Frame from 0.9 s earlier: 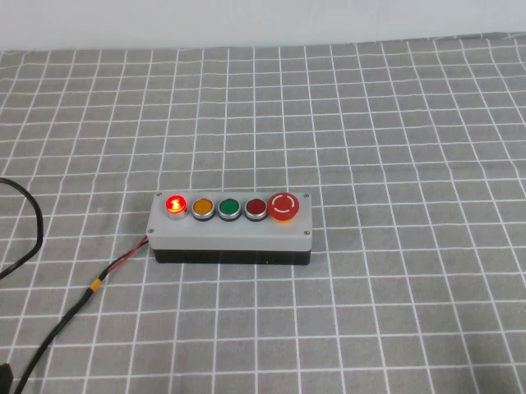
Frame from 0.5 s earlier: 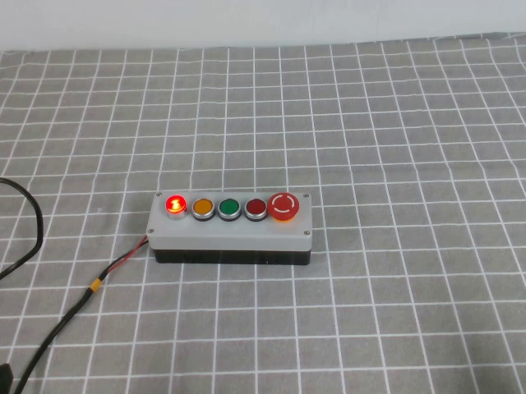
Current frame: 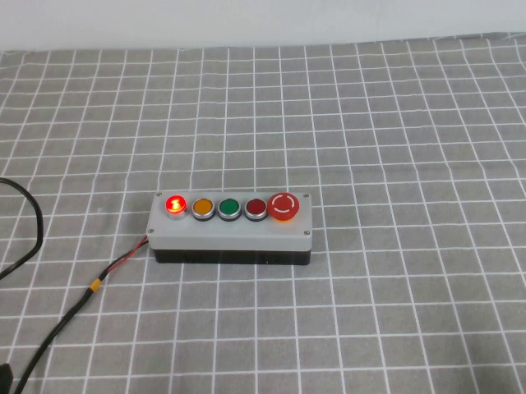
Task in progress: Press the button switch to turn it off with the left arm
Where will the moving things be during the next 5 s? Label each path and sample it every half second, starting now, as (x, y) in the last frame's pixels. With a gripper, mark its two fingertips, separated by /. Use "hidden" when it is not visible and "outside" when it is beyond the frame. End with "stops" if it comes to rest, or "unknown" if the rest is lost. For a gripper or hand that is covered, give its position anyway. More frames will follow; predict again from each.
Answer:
left gripper: (3, 365)/(9, 365) (1, 357)/(7, 357) outside outside outside outside outside (128, 194)/(132, 197) (150, 199)/(155, 202) (172, 205)/(178, 207) (139, 184)/(145, 186)

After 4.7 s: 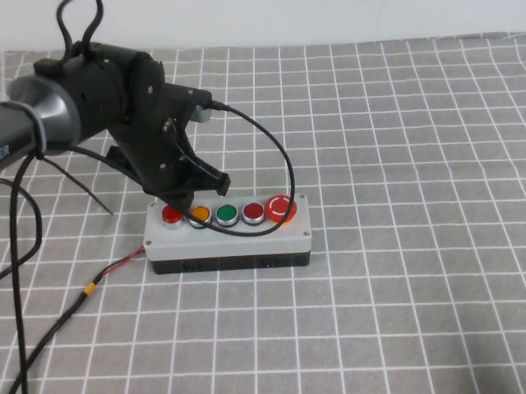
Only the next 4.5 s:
left gripper: (181, 208)/(187, 209) (112, 169)/(118, 170) (43, 130)/(49, 131) outside outside outside outside outside outside (16, 365)/(25, 368)

